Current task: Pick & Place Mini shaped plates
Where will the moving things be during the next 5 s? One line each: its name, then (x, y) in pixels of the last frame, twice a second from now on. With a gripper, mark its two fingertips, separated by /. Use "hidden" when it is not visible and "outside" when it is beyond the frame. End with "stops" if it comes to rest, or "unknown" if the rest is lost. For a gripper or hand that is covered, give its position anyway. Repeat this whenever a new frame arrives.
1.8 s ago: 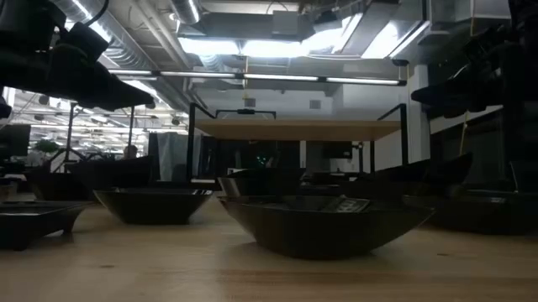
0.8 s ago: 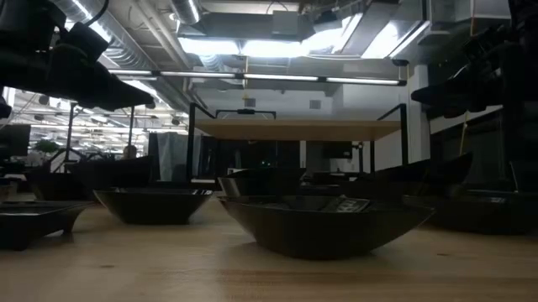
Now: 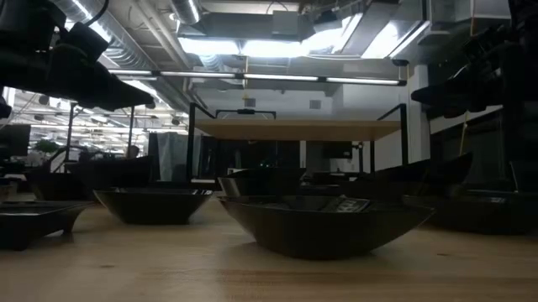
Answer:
robot's right gripper: (415, 101)/(414, 102) (416, 92)/(415, 94) (417, 39)/(416, 42) (397, 44)/(396, 46) (393, 62)/(390, 64) (389, 87)/(383, 86) (395, 56)/(386, 58) (429, 63)/(414, 67) (466, 75)/(443, 79) (470, 116)/(445, 114) (454, 142)/(433, 140)

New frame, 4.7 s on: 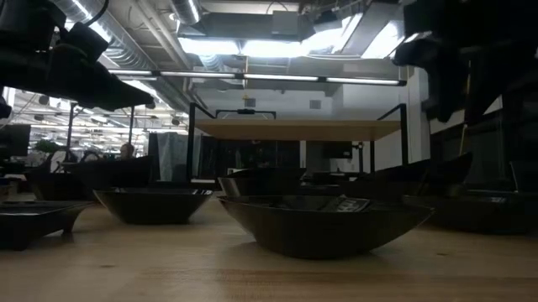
black oval mini dish: (442, 171) (442, 171) (442, 171) (442, 171) (440, 170) (440, 169) (433, 144) (408, 119) (388, 107) (360, 77) (349, 66)
robot's right gripper: (460, 129)/(437, 126) (450, 153)/(430, 149) (453, 171)/(433, 166) (452, 179)/(436, 174) (443, 176)/(443, 176) (450, 173)/(450, 173) (443, 138)/(442, 138) (414, 107)/(414, 107) (396, 100)/(396, 100) (368, 66)/(368, 66) (358, 58)/(358, 58)

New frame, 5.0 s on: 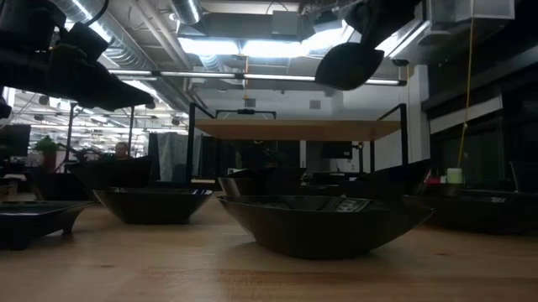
black oval mini dish: (349, 66) (343, 71) (346, 90) (349, 109) (353, 120) stops
robot's right gripper: (358, 58)/(358, 58) (349, 65)/(349, 65) (349, 83)/(349, 83) (349, 109)/(349, 109) (350, 117)/(351, 117) (333, 98)/(334, 97) (327, 71)/(319, 73) (338, 57)/(324, 61) (346, 109)/(331, 109) (390, 137)/(377, 138) (403, 163)/(400, 162)

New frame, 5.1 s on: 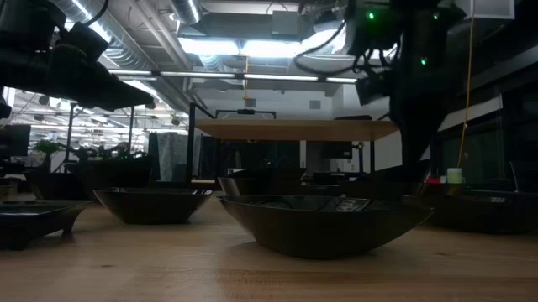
black square mini dish: (410, 187) (410, 187) (409, 184) (407, 176) (405, 168) (397, 149) (371, 120) (340, 86) (289, 58) (287, 69) (288, 79)
robot's right gripper: (408, 172)/(405, 170) (403, 184)/(401, 182) (403, 200)/(402, 195) (404, 197)/(404, 197) (396, 172)/(396, 172) (387, 146)/(387, 146) (367, 113)/(367, 113) (328, 69)/(328, 70) (283, 43)/(283, 43) (282, 60)/(282, 60) (284, 72)/(285, 72)

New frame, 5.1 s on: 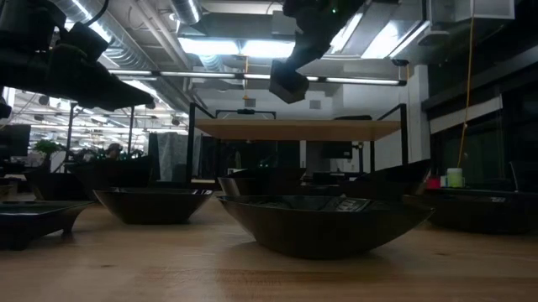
black square mini dish: (288, 81) (288, 101) (303, 109) (303, 115) (303, 115) (303, 115) (303, 115) (303, 115) (303, 115) (303, 115) hidden
robot's right gripper: (284, 76)/(284, 76) (285, 100)/(285, 100) (298, 108)/(299, 107) (297, 111)/(298, 109) (303, 113)/(302, 111) (312, 95)/(300, 98) (322, 89)/(307, 94) (325, 128)/(310, 131) (318, 173)/(306, 172) (308, 177)/(298, 175) (321, 203)/(311, 197)

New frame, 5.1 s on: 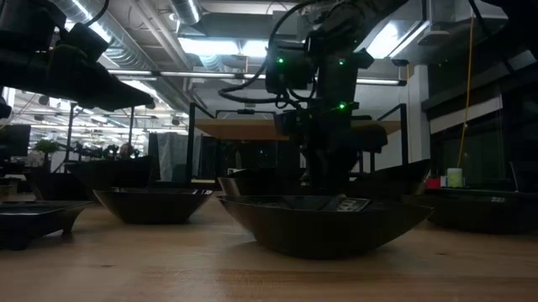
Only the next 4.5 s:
black round mini dish: (322, 195) (322, 192) (324, 176) (321, 149) (320, 113) (319, 74) (324, 61) (335, 66) (347, 81) (356, 97)
robot's right gripper: (320, 202)/(311, 196) (320, 198)/(319, 198) (323, 171)/(323, 171) (325, 142)/(325, 143) (327, 98)/(327, 98) (327, 60)/(326, 60) (328, 47)/(328, 47) (338, 64)/(338, 64) (347, 76)/(347, 76) (356, 96)/(356, 96)

